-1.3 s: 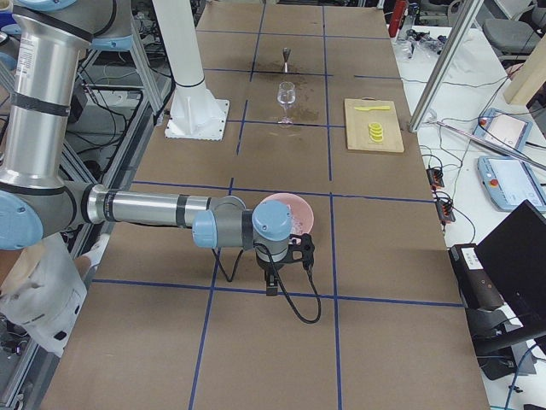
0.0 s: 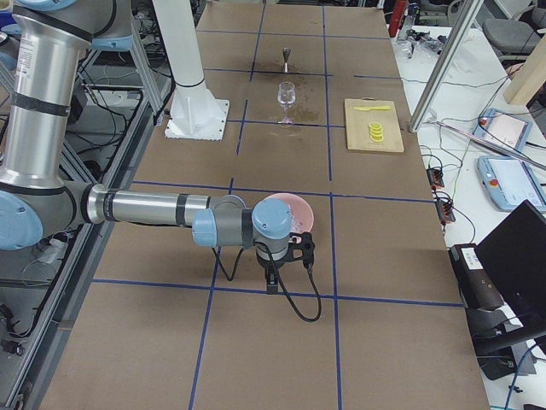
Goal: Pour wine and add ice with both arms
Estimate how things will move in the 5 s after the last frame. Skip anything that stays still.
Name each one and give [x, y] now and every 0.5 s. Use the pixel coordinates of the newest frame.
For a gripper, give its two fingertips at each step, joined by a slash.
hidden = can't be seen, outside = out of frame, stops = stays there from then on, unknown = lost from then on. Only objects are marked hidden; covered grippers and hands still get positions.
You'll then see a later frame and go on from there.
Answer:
robot's left gripper: outside [314, 6]/[305, 11] [307, 25]/[300, 29] [300, 31]/[292, 34] [295, 38]/[288, 43] [286, 46]/[279, 52] [281, 49]/[275, 56] [280, 55]/[275, 61] [281, 61]/[276, 68] [282, 61]/[278, 68] [285, 58]/[281, 66]
robot's right gripper: [271, 258]/[272, 287] [276, 253]/[278, 283] [277, 250]/[279, 280] stops

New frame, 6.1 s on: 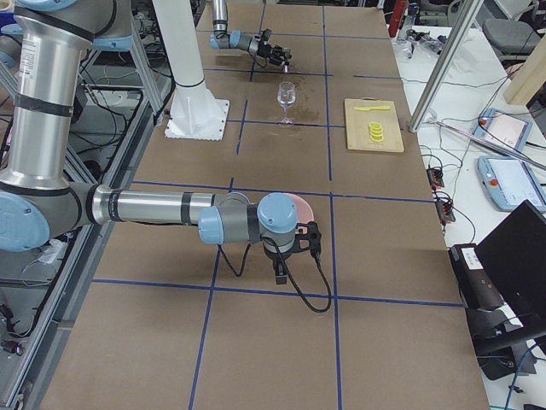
steel jigger: [287, 60] [287, 59] [288, 58] [289, 56] [290, 57] [292, 61] [293, 64] stops
robot's left gripper: [288, 63]/[285, 70] [288, 66]/[287, 69] [289, 65]/[289, 67] [291, 61]/[290, 63] [292, 66]/[291, 68] [293, 70]/[292, 73] [296, 74]/[295, 77] [298, 76]/[296, 80] stops
robot's right gripper: [278, 248]/[281, 277] [278, 247]/[280, 277] [279, 244]/[282, 273] [281, 229]/[286, 258] [282, 222]/[288, 250] [282, 221]/[288, 250] [282, 222]/[287, 251] [282, 223]/[287, 251] [282, 223]/[287, 251] [281, 224]/[286, 252] [280, 228]/[285, 256]

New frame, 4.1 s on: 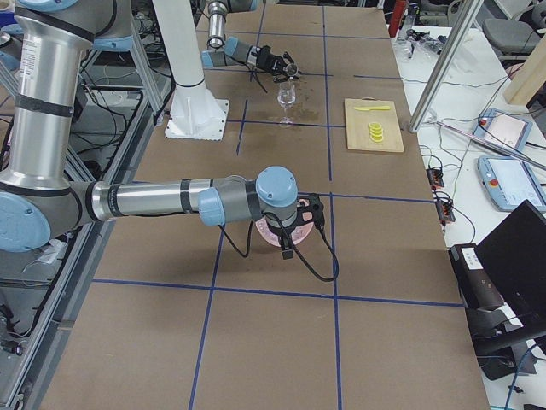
steel jigger: [291, 68] [292, 68] [294, 68] [295, 68] [296, 66] [297, 62] [295, 55] [294, 48] [293, 44] stops
robot's left gripper: [297, 79]/[296, 83] [298, 80]/[296, 85] [299, 77]/[297, 81] [299, 75]/[298, 79] [300, 71]/[299, 75] [299, 69]/[298, 73] [298, 62]/[297, 66] [297, 55]/[296, 58] [294, 48]/[293, 50] stops
robot's right gripper: [282, 223]/[287, 251] [281, 224]/[286, 253] [280, 228]/[284, 257] [280, 230]/[284, 258] [279, 231]/[283, 260] [280, 232]/[283, 261] [280, 233]/[284, 262] [288, 223]/[291, 250] [293, 214]/[297, 240] stops

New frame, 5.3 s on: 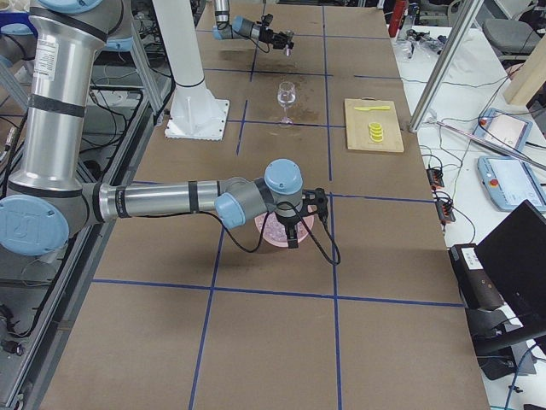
steel jigger: [288, 44] [287, 46] [285, 48] [283, 50] stops
robot's left gripper: [290, 52]/[289, 54] [287, 56]/[286, 58] [286, 58]/[285, 60] [286, 59]/[285, 61] [285, 60]/[284, 62] [285, 60]/[284, 62] [285, 61]/[284, 62] [285, 60]/[283, 63] [284, 59]/[281, 64] [281, 58]/[275, 66] [278, 56]/[270, 64]

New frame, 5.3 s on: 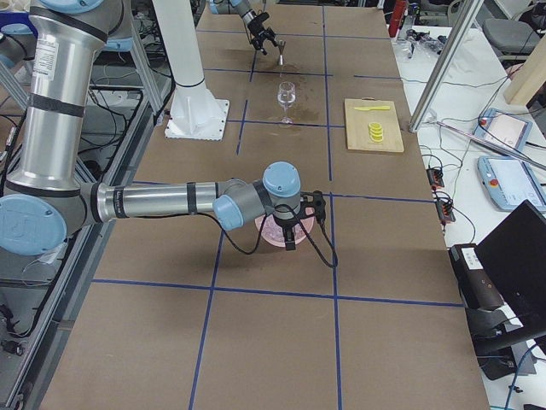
clear ice cube: hidden hidden hidden hidden [284, 234] [284, 234] [289, 218] [296, 194] [304, 170] [298, 143] [291, 116]
robot's left gripper: [273, 54]/[264, 61] [273, 47]/[263, 55] [287, 38]/[279, 47] [302, 30]/[294, 38] [314, 25]/[307, 32] [316, 22]/[310, 28] [315, 21]/[310, 26] [313, 18]/[308, 24] [310, 20]/[305, 25] [308, 21]/[302, 27] [311, 10]/[305, 17]
robot's right gripper: [288, 219]/[291, 245] [288, 218]/[291, 244] [285, 213]/[289, 239] [278, 209]/[282, 234] [281, 207]/[283, 230] [283, 214]/[285, 232] [283, 221]/[284, 229] [284, 207]/[285, 212] [301, 168]/[302, 173] [305, 124]/[305, 129] [292, 96]/[291, 100]

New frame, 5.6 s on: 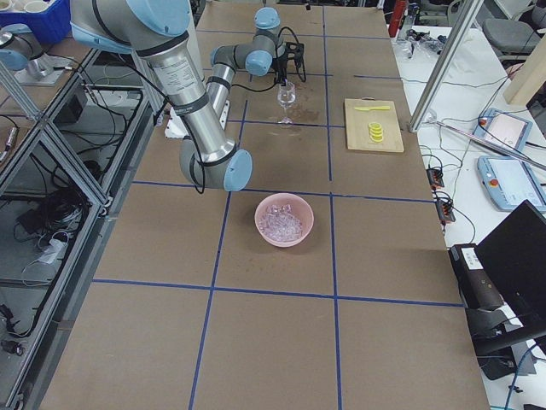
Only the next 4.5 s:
clear ice cube: [283, 85] hidden hidden hidden hidden hidden [287, 100] stops
robot's left gripper: [310, 10]/[305, 17] [310, 10]/[305, 17] [311, 10]/[305, 17] [311, 9]/[305, 16] [312, 4]/[305, 14] [305, 7]/[297, 15] [298, 12]/[290, 18] [289, 13]/[284, 17] [293, 2]/[291, 8] outside
robot's right gripper: [285, 82]/[284, 86] [286, 81]/[285, 85] [288, 76]/[285, 90] [295, 86]/[290, 104] [305, 122]/[303, 141] [313, 172]/[317, 193] [313, 209]/[318, 235] [310, 225]/[313, 253] [305, 230]/[310, 258] [300, 233]/[304, 261]

